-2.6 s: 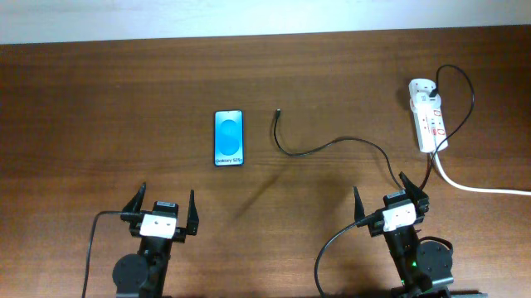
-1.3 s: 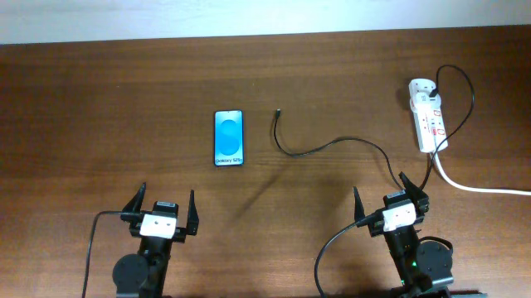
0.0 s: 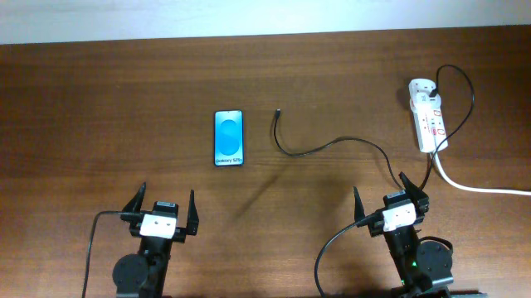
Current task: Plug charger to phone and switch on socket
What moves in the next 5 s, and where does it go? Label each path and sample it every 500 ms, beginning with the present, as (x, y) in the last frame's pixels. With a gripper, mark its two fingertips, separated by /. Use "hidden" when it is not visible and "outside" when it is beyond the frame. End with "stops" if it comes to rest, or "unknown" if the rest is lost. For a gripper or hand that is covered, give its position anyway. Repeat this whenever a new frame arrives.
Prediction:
robot's left gripper: (145, 186)/(190, 192) (145, 186)/(190, 192) (145, 186)/(190, 192) (145, 186)/(190, 192) (145, 186)/(190, 192) (145, 186)/(190, 192) (145, 186)/(190, 192) (145, 186)/(190, 192) (145, 185)/(190, 191) (133, 173)/(183, 179) (142, 128)/(192, 143)
robot's right gripper: (356, 188)/(399, 174) (356, 188)/(399, 174) (356, 188)/(399, 174) (356, 188)/(399, 174) (356, 188)/(399, 174) (356, 188)/(399, 174) (356, 188)/(399, 174) (356, 188)/(399, 174) (356, 187)/(400, 174) (368, 180)/(417, 166) (383, 173)/(439, 156)

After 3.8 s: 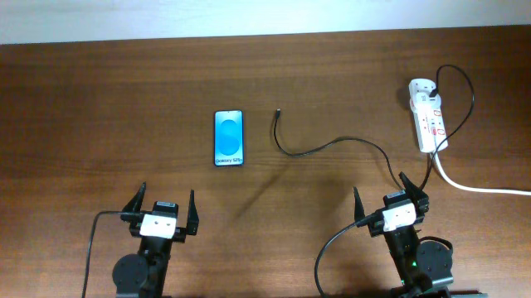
robot's left gripper: (145, 186)/(190, 192) (140, 180)/(187, 186) (134, 148)/(186, 159) (153, 104)/(198, 118) (172, 107)/(210, 114) (197, 100)/(235, 97) (204, 127)/(241, 120) (209, 136)/(244, 132) (210, 133)/(246, 132) (213, 139)/(248, 138) (214, 139)/(246, 138)
robot's right gripper: (356, 188)/(399, 174) (360, 183)/(405, 170) (382, 181)/(437, 166) (384, 150)/(440, 132) (361, 129)/(408, 113) (348, 131)/(391, 118) (348, 132)/(391, 120) (347, 134)/(389, 122) stops

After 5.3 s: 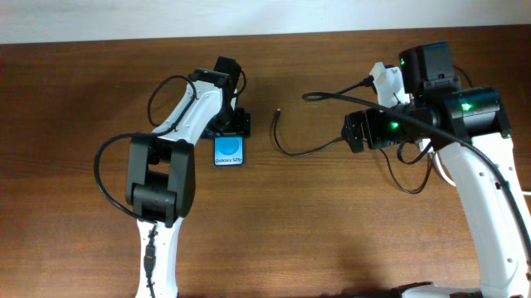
blue-screen smartphone: (229, 138) (227, 121) (234, 107) (249, 102) (260, 103) (269, 97) (277, 88) (262, 95) (252, 100) (254, 101) (258, 102)
robot's left gripper: (216, 138)/(244, 137) (215, 136)/(241, 134) (221, 99)/(248, 93) (241, 112)/(262, 90) (255, 114)/(272, 89) (261, 109)/(273, 79) (273, 101)/(280, 66) (257, 111)/(268, 81) (249, 114)/(258, 86) stops
robot's right gripper: (344, 134)/(386, 123) (344, 134)/(386, 123) (342, 122)/(385, 117) (331, 110)/(370, 120) (327, 109)/(366, 120) (329, 109)/(368, 120) (330, 109)/(369, 120) (323, 103)/(360, 114) (296, 88)/(318, 97) (259, 105)/(270, 110) (256, 104)/(263, 108)

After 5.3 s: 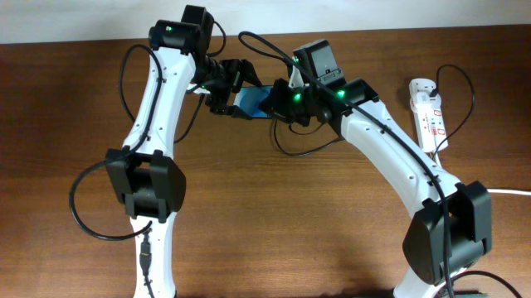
blue-screen smartphone: (259, 102) (263, 101) (293, 91) (320, 62) (315, 38) (300, 34) (293, 36) (287, 37) (282, 46) (238, 72) (218, 76)
robot's left gripper: (252, 116)/(261, 87) (254, 116)/(264, 87) (246, 113)/(270, 80) (269, 86)/(287, 59) (279, 69)/(291, 43) (277, 43)/(285, 21) (280, 34)/(285, 19) (281, 26)/(282, 25) (279, 38)/(279, 37) (234, 66)/(235, 65) (208, 67)/(208, 67)
robot's right gripper: (261, 106)/(262, 107) (270, 106)/(270, 106) (310, 92)/(311, 92) (335, 70)/(335, 70) (324, 46)/(324, 46) (298, 41)/(298, 42) (291, 43)/(291, 44) (290, 41)/(289, 42) (298, 35)/(298, 64) (329, 74)/(343, 95) (290, 115)/(299, 121)

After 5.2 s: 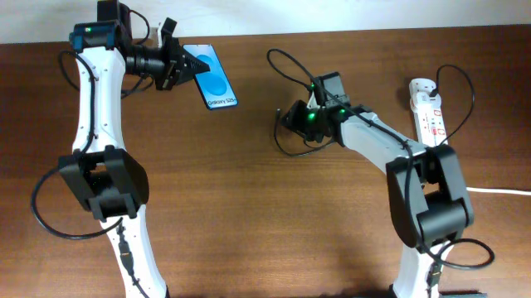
blue-screen smartphone: (210, 77) (205, 87) (203, 88) (218, 78) (235, 67) (236, 56) (238, 57) (241, 57) (245, 59) (244, 54) (239, 46)
black charger cable: (383, 151) (383, 151) (382, 151) (387, 152) (387, 153) (368, 147) (364, 145) (362, 144) stops
robot's left gripper: (208, 69)/(208, 69) (202, 80)/(202, 80) (200, 82)/(201, 81) (211, 70)/(212, 69) (233, 57)/(233, 56) (233, 47)/(233, 46) (233, 46)/(233, 46) (241, 48)/(241, 48) (241, 48)/(241, 47) (249, 50)/(249, 50) (236, 36)/(236, 36)
robot's right gripper: (281, 119)/(290, 125) (269, 119)/(277, 124) (271, 119)/(272, 119) (303, 98)/(303, 98) (293, 125)/(293, 125) (263, 124)/(263, 124) (256, 119)/(256, 119) (256, 116)/(256, 116) (255, 115)/(255, 115) (250, 114)/(250, 114) (255, 110)/(255, 110)

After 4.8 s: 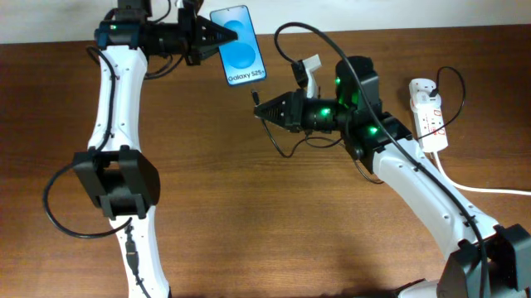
blue-screen smartphone: (238, 46) (240, 46) (240, 46) (241, 46) (242, 46) (243, 46) (246, 47) (253, 49) (260, 56) (246, 77) (236, 105)
black charger cable: (361, 142) (360, 141) (359, 140) (359, 140) (359, 139) (359, 139) (360, 139) (361, 140) (363, 142) (356, 149) (348, 157)
robot's left gripper: (236, 36)/(236, 36) (237, 36)/(237, 36) (237, 36)/(237, 36) (237, 36)/(237, 36) (240, 37)/(240, 36) (241, 37)/(241, 36) (242, 37)/(242, 37) (250, 39)/(250, 39) (255, 42)/(255, 42) (245, 81)/(245, 81) (234, 108)/(235, 108)
robot's right gripper: (256, 111)/(256, 111) (253, 109)/(253, 109) (252, 108)/(253, 108) (254, 103)/(254, 103) (253, 102)/(253, 102) (259, 102)/(259, 102) (259, 100)/(259, 100) (259, 102)/(259, 102) (280, 87)/(287, 96) (313, 108)/(326, 120) (316, 120)/(335, 131)

